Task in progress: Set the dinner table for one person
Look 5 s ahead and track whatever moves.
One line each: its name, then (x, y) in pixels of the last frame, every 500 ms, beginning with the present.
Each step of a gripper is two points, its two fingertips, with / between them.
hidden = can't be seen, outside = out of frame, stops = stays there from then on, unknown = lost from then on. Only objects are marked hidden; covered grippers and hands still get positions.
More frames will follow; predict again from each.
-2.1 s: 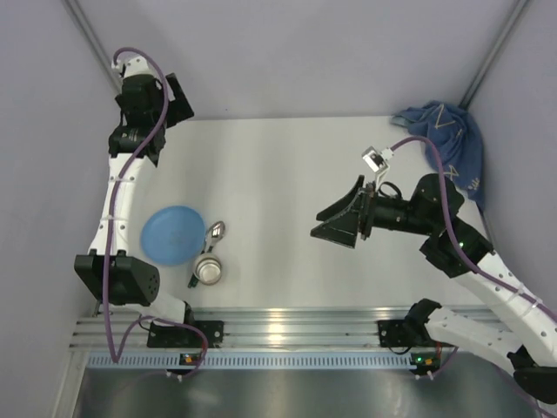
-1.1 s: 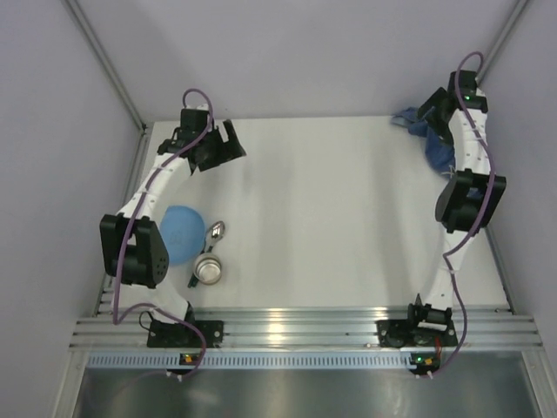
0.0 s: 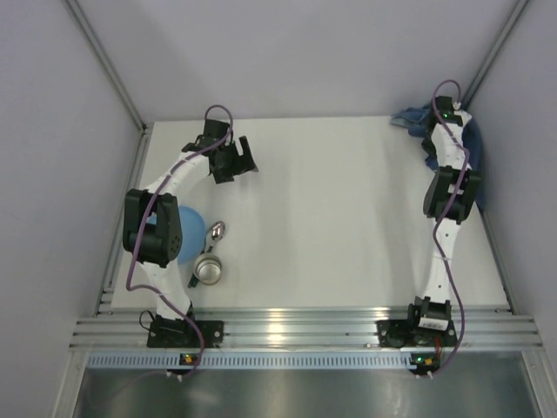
dark blue cloth placemat: (446, 145) (417, 162) (366, 191) (357, 202) (357, 202) (354, 203) (342, 209) stops
light blue plate: (173, 235) (173, 235) (173, 235) (173, 235) (173, 235) (173, 235) (173, 235) (173, 235) (173, 235) (176, 227) (197, 201)
robot's left gripper: (234, 179)/(256, 170) (236, 178)/(258, 169) (242, 178)/(264, 171) (278, 201)/(301, 202) (272, 197)/(289, 198) (285, 197)/(285, 197) (259, 213)/(259, 213) (228, 214)/(251, 214) (191, 217)/(214, 214) (195, 222)/(196, 222) (216, 183)/(216, 183)
robot's right gripper: (434, 157)/(434, 157) (371, 173)/(371, 173) (336, 228)/(365, 228) (336, 208)/(366, 209) (345, 213)/(374, 215) (347, 212)/(377, 215) (344, 207)/(373, 210) (338, 204)/(367, 206) (333, 205)/(361, 208) (333, 206)/(361, 208) (338, 196)/(366, 198)

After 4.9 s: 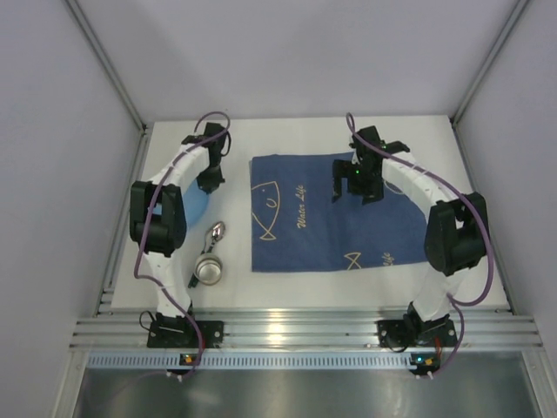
light blue plate: (182, 206) (261, 184) (321, 197) (337, 201) (343, 200) stops
metal cup: (208, 269) (208, 269) (208, 269) (208, 269) (208, 269) (208, 269) (208, 269) (219, 253) (278, 206) (298, 209) (299, 209)
green-handled fork: (202, 254) hidden hidden hidden hidden (202, 254) (202, 254) (191, 250) hidden (191, 250) hidden
robot's left gripper: (209, 192)/(209, 192) (289, 177)/(289, 177) (348, 194)/(348, 194) (362, 198)/(371, 200) (300, 188)/(325, 187) (200, 250)/(223, 238) (208, 259)/(226, 250) (227, 242)/(227, 242) (288, 194)/(288, 194) (301, 206)/(315, 201) (256, 180)/(271, 170)
robot's right gripper: (335, 200)/(363, 202) (381, 197)/(411, 205) (394, 202)/(424, 215) (394, 211)/(425, 225) (386, 208)/(417, 219) (368, 207)/(399, 217) (364, 208)/(395, 217) (352, 206)/(380, 214) (321, 198)/(347, 199) (329, 201)/(358, 202) (317, 197)/(345, 199)

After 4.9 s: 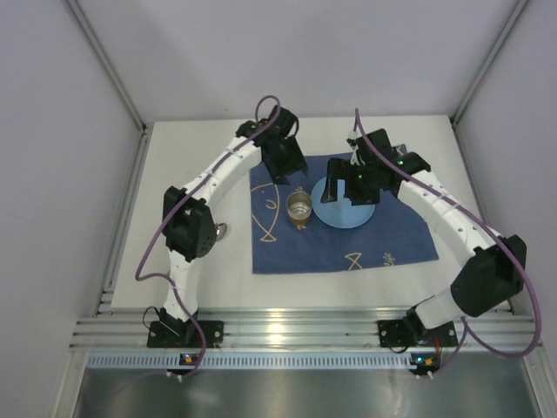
metal cup: (299, 209) (299, 209) (299, 200) (359, 149) (382, 158) (382, 163) stops
green-handled fork: hidden (191, 250) (191, 250) (191, 250) (191, 250) (191, 250) (191, 250) (191, 246) (195, 245) (202, 222) (245, 211)
green-handled spoon: (201, 248) (201, 248) (201, 248) (201, 248) (201, 248) (201, 248) (201, 248) (201, 248) (219, 254) (231, 254) (231, 254)
robot's left gripper: (289, 183)/(305, 174) (217, 204)/(232, 195) (197, 241)/(209, 233) (192, 241)/(203, 233) (190, 243)/(203, 235) (181, 251)/(192, 245) (189, 245)/(201, 238) (190, 236)/(202, 231) (197, 235)/(199, 234) (200, 210)/(200, 210) (271, 182)/(271, 182)
robot's right gripper: (323, 200)/(351, 202) (304, 195)/(329, 196) (310, 198)/(311, 198) (361, 154)/(362, 154) (395, 158)/(396, 158) (387, 167)/(405, 173) (384, 160)/(413, 171) (385, 174)/(414, 184) (386, 174)/(415, 184) (389, 179)/(419, 189) (390, 196)/(421, 206)

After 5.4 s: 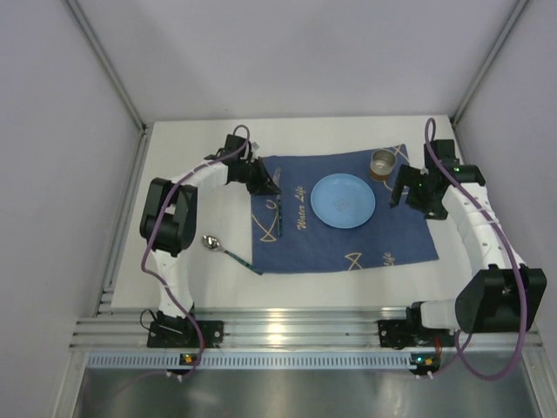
green-handled fork: (279, 202) (276, 207) (272, 212) stops
green-handled spoon: (231, 254) (231, 254) (231, 254) (231, 254) (234, 254) (247, 231) (278, 212) (303, 207) (309, 208) (352, 214) (374, 218)
robot's left gripper: (281, 192)/(281, 192) (272, 205)/(278, 201) (253, 198)/(265, 191) (218, 257)/(241, 242) (223, 253)/(235, 245) (230, 240)/(232, 239) (282, 196)/(284, 195) (300, 199)/(302, 198) (304, 203)/(306, 202) (294, 201)/(307, 194) (298, 212)/(309, 208)
robot's right gripper: (393, 206)/(425, 216) (392, 208)/(424, 218) (387, 210)/(419, 218) (375, 223)/(407, 228) (373, 225)/(405, 229) (353, 225)/(382, 229) (313, 220)/(331, 224) (308, 227)/(323, 231) (314, 235)/(314, 236) (359, 239)/(360, 239) (378, 244)/(378, 244)

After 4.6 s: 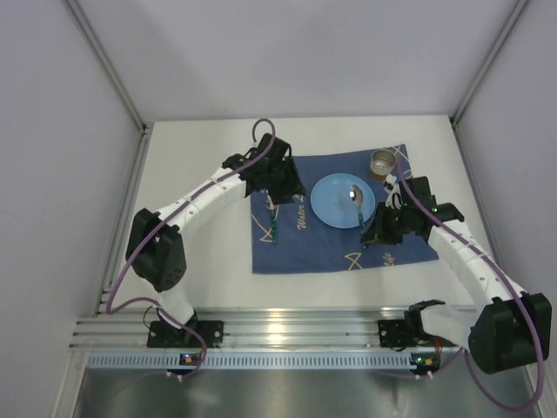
light blue plate: (343, 200) (343, 200) (343, 200) (336, 200) (327, 201) (320, 205) stops
green-handled spoon: (360, 215) (376, 219) (377, 220) (376, 220) (373, 213) (366, 201) (363, 205) stops
robot's left gripper: (294, 200)/(307, 194) (299, 212)/(310, 208) (308, 204)/(318, 200) (313, 203)/(314, 203) (294, 205)/(294, 205) (281, 217)/(292, 215) (279, 214)/(290, 211) (271, 205)/(283, 201) (211, 182)/(235, 180) (187, 213)/(215, 210) (191, 202)/(218, 201)
robot's right gripper: (364, 241)/(364, 241) (378, 244)/(378, 244) (380, 245)/(380, 245) (380, 244)/(380, 244) (376, 235)/(377, 236) (368, 220)/(368, 220) (365, 218)/(372, 221) (365, 211)/(391, 219) (390, 178)/(424, 184) (425, 215)/(462, 214) (409, 214)/(448, 207)

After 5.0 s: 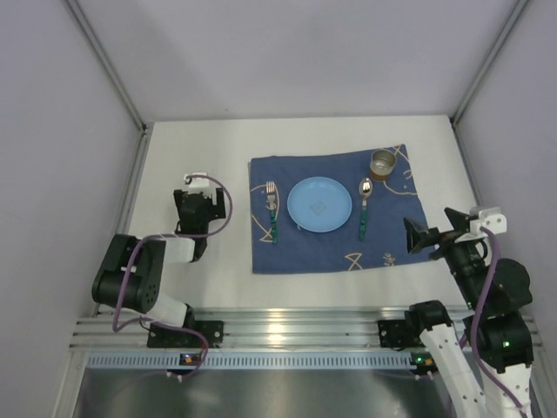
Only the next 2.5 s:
robot's right gripper: (407, 214)/(446, 207) (385, 208)/(419, 197) (377, 214)/(408, 208) (381, 219)/(410, 216) (385, 196)/(415, 195) (385, 196)/(416, 195)

